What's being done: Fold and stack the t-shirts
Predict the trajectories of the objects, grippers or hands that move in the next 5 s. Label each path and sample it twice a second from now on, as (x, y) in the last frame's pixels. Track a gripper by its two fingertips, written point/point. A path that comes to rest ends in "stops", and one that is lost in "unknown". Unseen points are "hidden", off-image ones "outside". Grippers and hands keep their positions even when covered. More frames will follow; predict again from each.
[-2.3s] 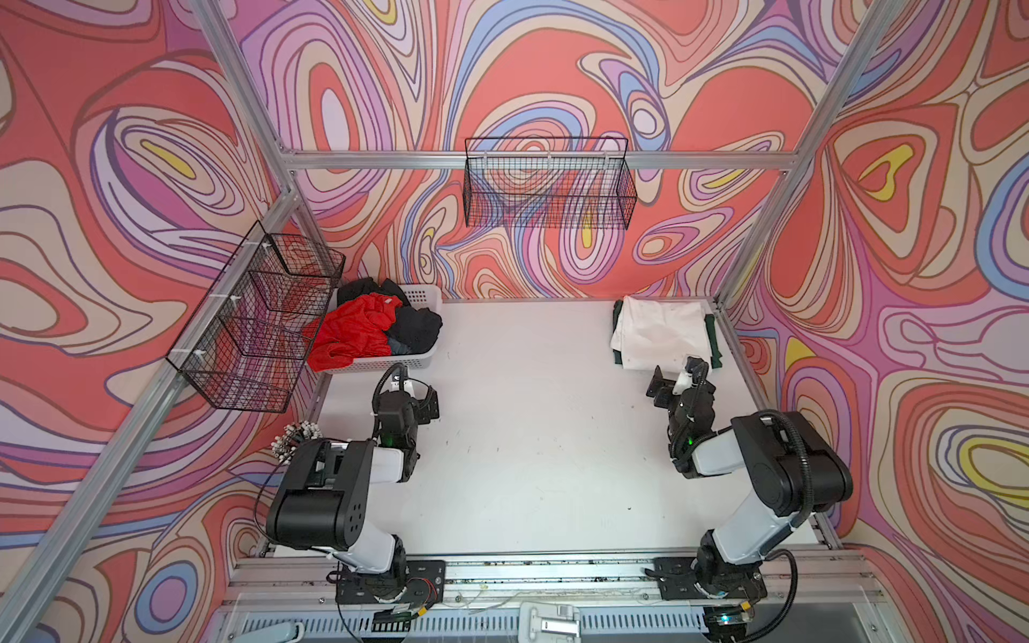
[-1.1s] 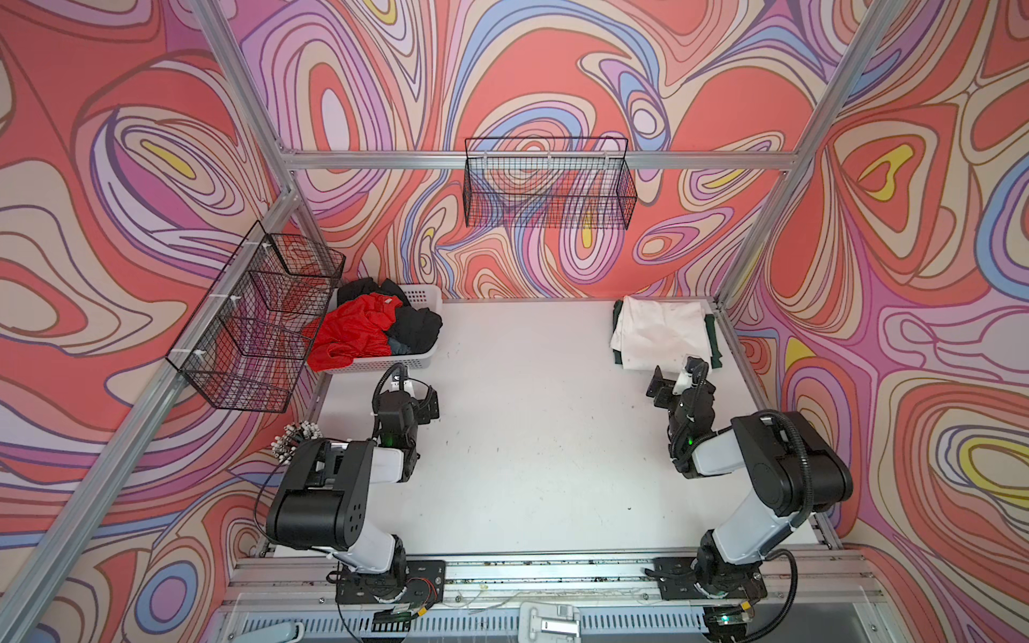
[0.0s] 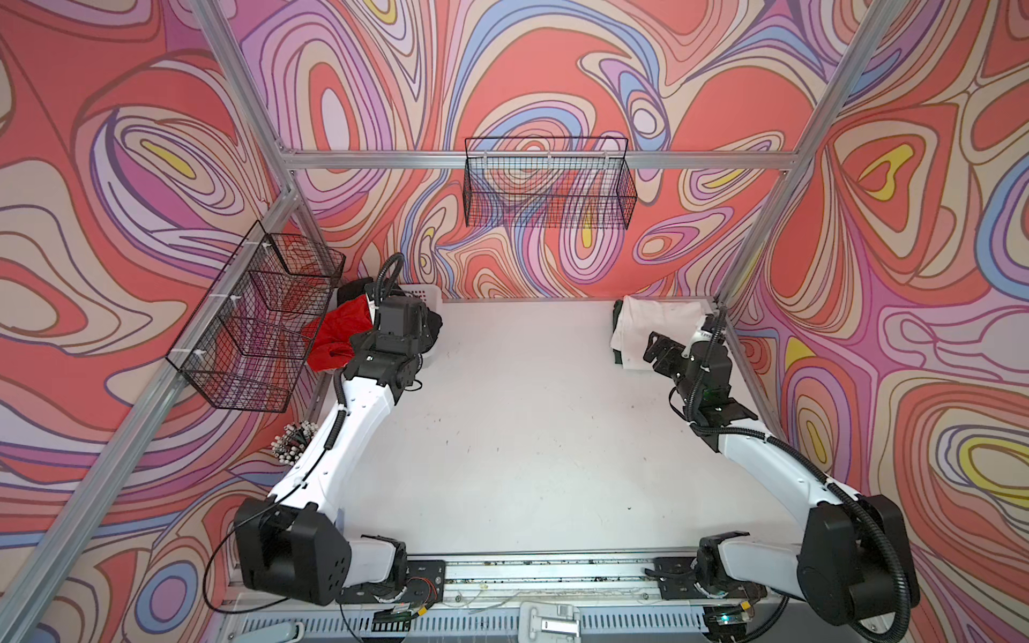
red t-shirt: (352, 331) (352, 331) (352, 331) (351, 330) (395, 321) (483, 340) (516, 383) (519, 381) (531, 380) (548, 380) (550, 381)
left gripper: (392, 323)/(421, 326) (384, 316)/(410, 318) (376, 308)/(398, 310) (370, 301)/(385, 302) (402, 270)/(410, 272) (482, 258)/(491, 259) (506, 317)/(517, 318) (478, 365)/(490, 364) (490, 396)/(498, 403) (517, 403)/(520, 421) (544, 410)/(546, 426)
right gripper: (646, 354)/(654, 333) (636, 362)/(646, 356) (625, 371)/(637, 380) (618, 376)/(631, 394) (617, 374)/(630, 393) (618, 374)/(631, 392) (599, 384)/(606, 400) (566, 400)/(568, 411) (581, 384)/(584, 391) (609, 355)/(612, 361) (619, 354)/(623, 360)

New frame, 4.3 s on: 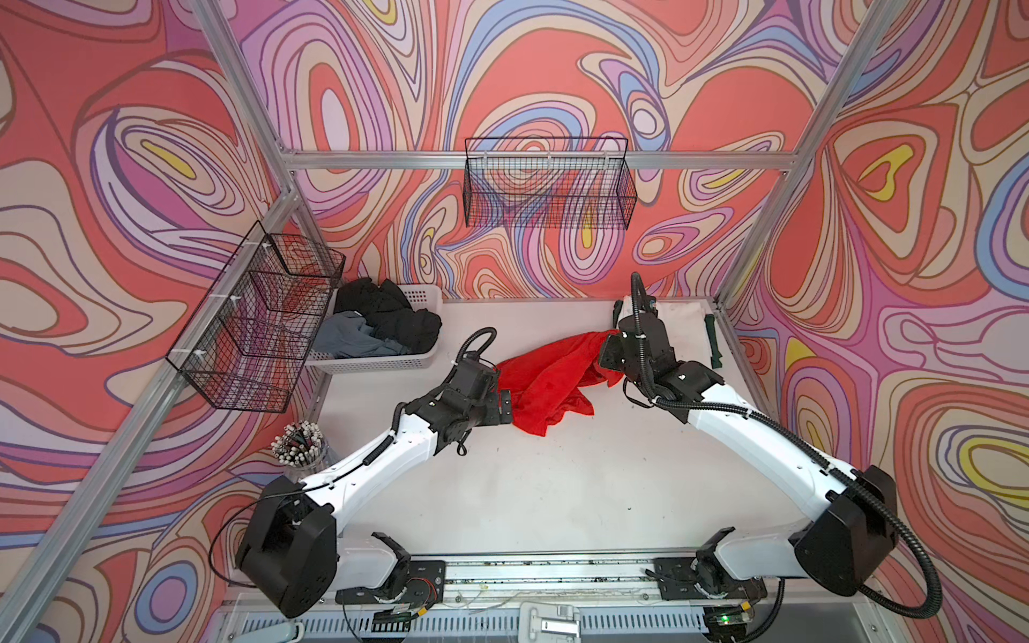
red t-shirt: (547, 379) (549, 380) (552, 381) (556, 378) (553, 371) (551, 363) (553, 358) (568, 370) (538, 392) stops
left gripper: (506, 400)/(510, 420) (533, 407)/(536, 424) (554, 413)/(556, 426) (549, 408)/(551, 415) (527, 377)/(531, 382) (507, 353)/(512, 357) (491, 341)/(497, 344) (495, 336)/(502, 339) (506, 354)/(513, 356) (505, 346)/(516, 346) (508, 447)/(521, 440)
right gripper: (605, 355)/(608, 362) (615, 354)/(618, 361) (625, 354)/(628, 360) (627, 353)/(630, 359) (617, 339)/(620, 346) (621, 319)/(624, 326) (647, 288)/(651, 295) (664, 258)/(669, 264) (598, 305)/(601, 312) (587, 310)/(590, 323) (590, 407)/(593, 421)

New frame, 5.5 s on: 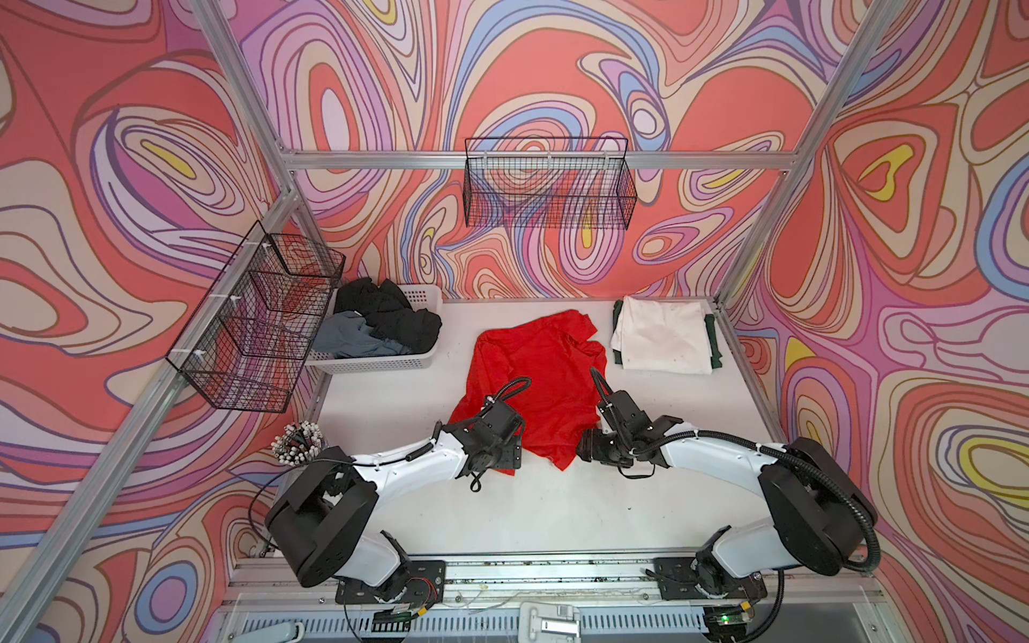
red t-shirt: (537, 387) (537, 387) (534, 389) (550, 395) (550, 412) (550, 412) (549, 411) (544, 410) (540, 409) stops
left gripper: (505, 466)/(519, 460) (503, 463)/(510, 461) (461, 444)/(468, 442) (449, 437)/(453, 434) (453, 447)/(466, 439) (505, 419)/(518, 416) (510, 411)/(518, 409) (496, 375)/(503, 374) (482, 338)/(489, 338) (477, 322)/(483, 322) (474, 320)/(490, 318)
right gripper: (580, 444)/(585, 457) (584, 445)/(587, 452) (597, 429)/(600, 436) (629, 431)/(632, 437) (611, 432)/(617, 446) (597, 423)/(604, 437) (601, 436)/(608, 449) (601, 440)/(608, 452) (601, 444)/(608, 454) (614, 459)/(619, 468) (608, 424)/(614, 439)

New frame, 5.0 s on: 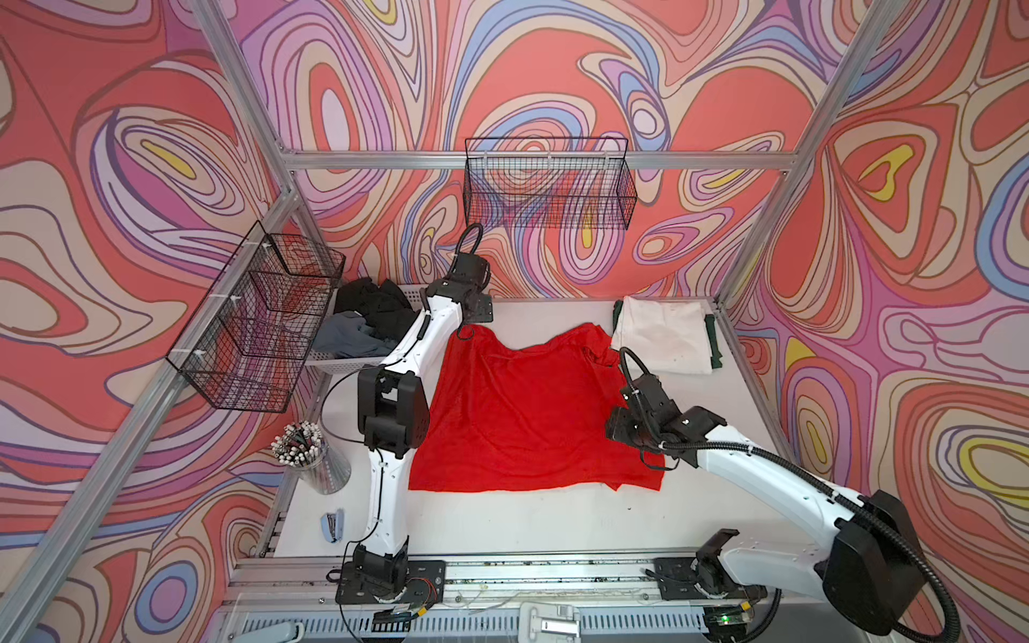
left gripper: (474, 320)/(490, 318) (476, 362)/(492, 357) (474, 379)/(489, 374) (474, 376)/(488, 371) (471, 374)/(486, 369) (471, 369)/(486, 365) (471, 368)/(486, 363) (471, 366)/(486, 361) (471, 363)/(486, 358) (473, 359)/(488, 354) (476, 339)/(490, 336)
right gripper: (608, 424)/(614, 439) (598, 358)/(609, 367) (593, 356)/(606, 360) (596, 357)/(607, 361) (605, 351)/(613, 354) (606, 330)/(613, 334) (605, 343)/(615, 347) (616, 354)/(624, 357) stops

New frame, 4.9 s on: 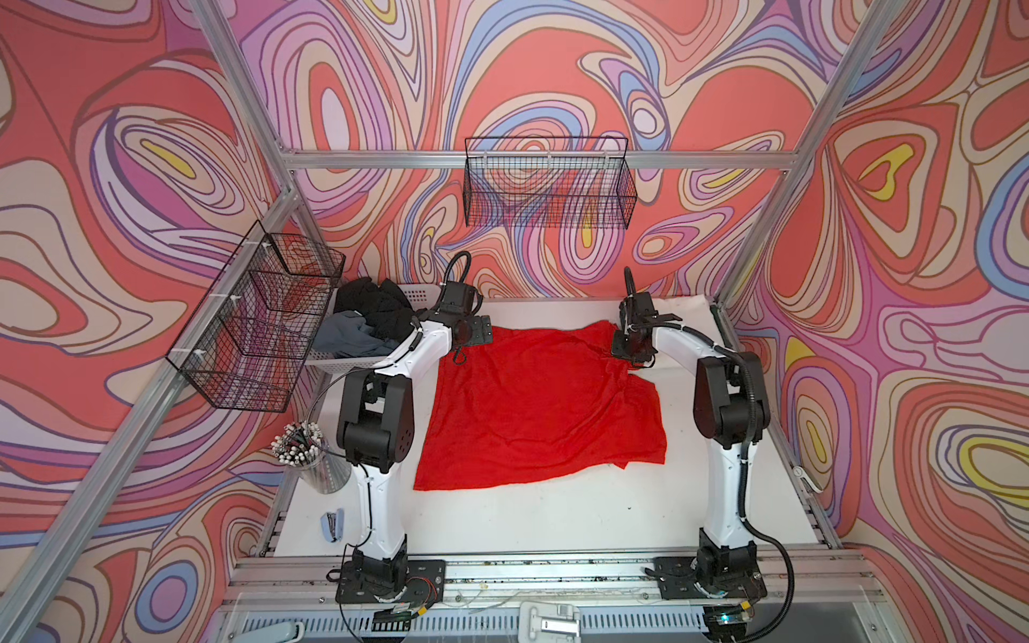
left gripper: (476, 341)/(490, 338) (475, 335)/(489, 332) (477, 339)/(491, 335) (474, 336)/(484, 333) (471, 336)/(478, 334) (465, 350)/(472, 347) (460, 367)/(469, 364) (463, 362)/(474, 358) (466, 356)/(480, 352) (477, 355)/(491, 350) (480, 355)/(495, 350)
right gripper: (613, 352)/(622, 357) (610, 349)/(619, 353) (613, 333)/(620, 336) (617, 329)/(623, 332) (621, 340)/(627, 344) (624, 362)/(632, 368) (625, 382)/(635, 390) (615, 366)/(625, 373) (605, 349)/(616, 356) (599, 342)/(610, 347) (597, 339)/(609, 342)

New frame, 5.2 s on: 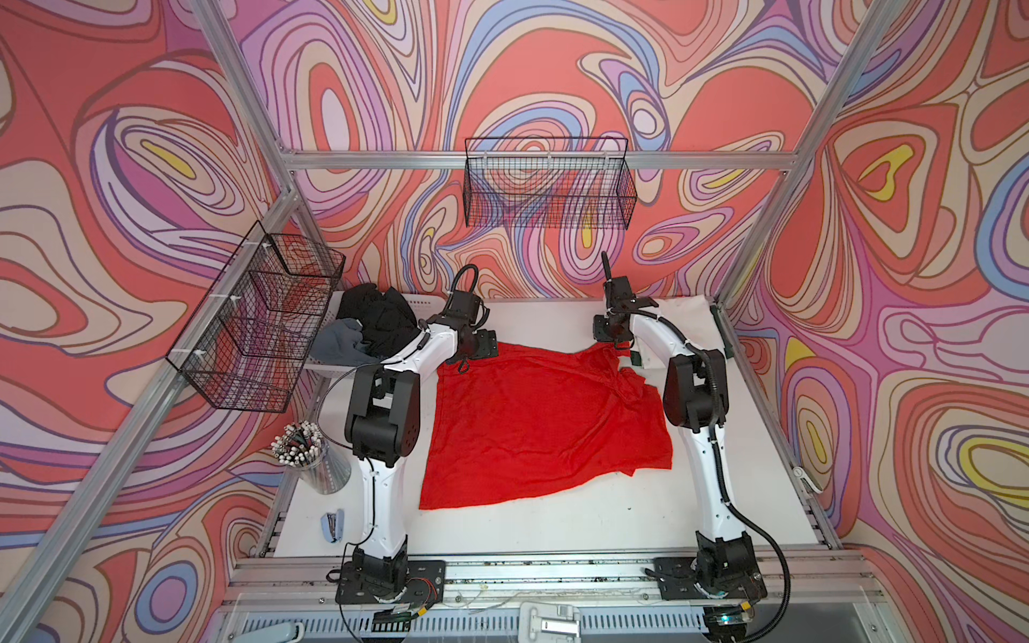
left gripper: (481, 355)/(495, 350) (481, 354)/(495, 349) (481, 350)/(495, 346) (479, 349)/(494, 344) (479, 343)/(493, 340) (478, 342)/(493, 339) (478, 342)/(493, 339) (476, 342)/(487, 339) (472, 342)/(479, 340) (463, 346)/(470, 345) (458, 349)/(465, 347)
right gripper: (597, 338)/(609, 341) (597, 341)/(608, 344) (597, 341)/(603, 342) (600, 320)/(606, 322) (600, 315)/(606, 317) (603, 322)/(610, 324) (614, 335)/(620, 338) (617, 339)/(623, 342) (614, 328)/(621, 331) (609, 296)/(615, 298) (608, 293)/(614, 294)

